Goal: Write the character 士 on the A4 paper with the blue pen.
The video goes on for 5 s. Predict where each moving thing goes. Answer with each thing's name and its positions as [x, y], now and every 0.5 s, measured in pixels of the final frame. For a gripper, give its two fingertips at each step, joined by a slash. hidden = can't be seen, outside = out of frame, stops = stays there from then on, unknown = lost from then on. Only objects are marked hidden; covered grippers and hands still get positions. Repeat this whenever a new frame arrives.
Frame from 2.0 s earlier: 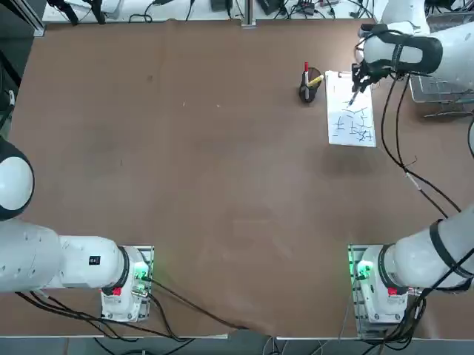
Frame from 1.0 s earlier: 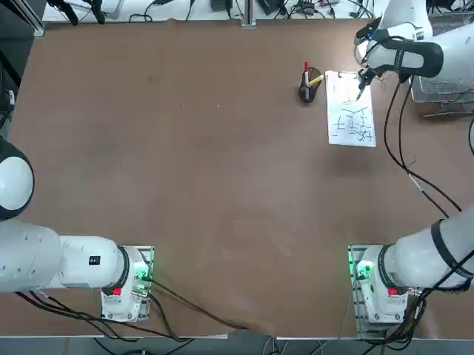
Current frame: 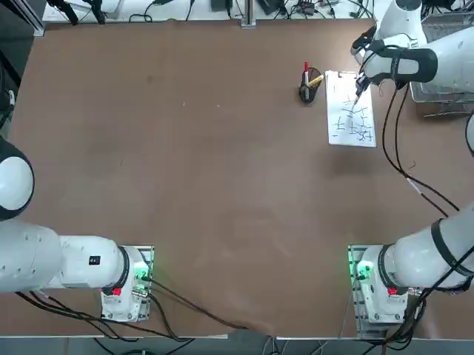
blue pen: [361, 91] [361, 91] [360, 92] [358, 94] [358, 97] [357, 98] [357, 97] [358, 95] [364, 82] [360, 68] [344, 55]
right gripper: [355, 93]/[359, 96] [355, 93]/[359, 96] [355, 94]/[358, 97] [353, 96]/[357, 98] [352, 99]/[357, 101] [351, 100]/[356, 102] [352, 98]/[356, 101] [352, 97]/[357, 99] [359, 83]/[363, 86] [355, 68]/[361, 70] [341, 55]/[347, 57]

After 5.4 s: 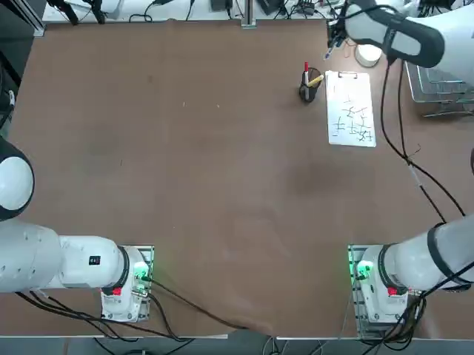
blue pen: [333, 46] [325, 53] [318, 60] [316, 69] [314, 76] [313, 80] [313, 83] stops
right gripper: [330, 46]/[337, 47] [321, 53]/[329, 53] [313, 60]/[321, 60] [312, 67]/[319, 68] [310, 73]/[317, 75] [308, 77]/[315, 79] [308, 77]/[317, 80] [318, 65]/[332, 68] [333, 48]/[351, 52] [347, 32]/[370, 35] [383, 21]/[406, 29]

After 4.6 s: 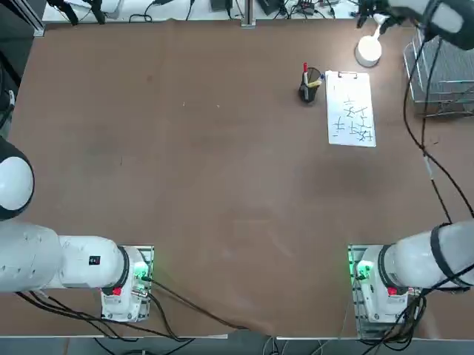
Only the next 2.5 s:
right gripper: [358, 27]/[381, 33] [391, 18]/[415, 28] [416, 14]/[443, 21] [413, 14]/[441, 17] [410, 13]/[438, 14] [409, 13]/[437, 13]

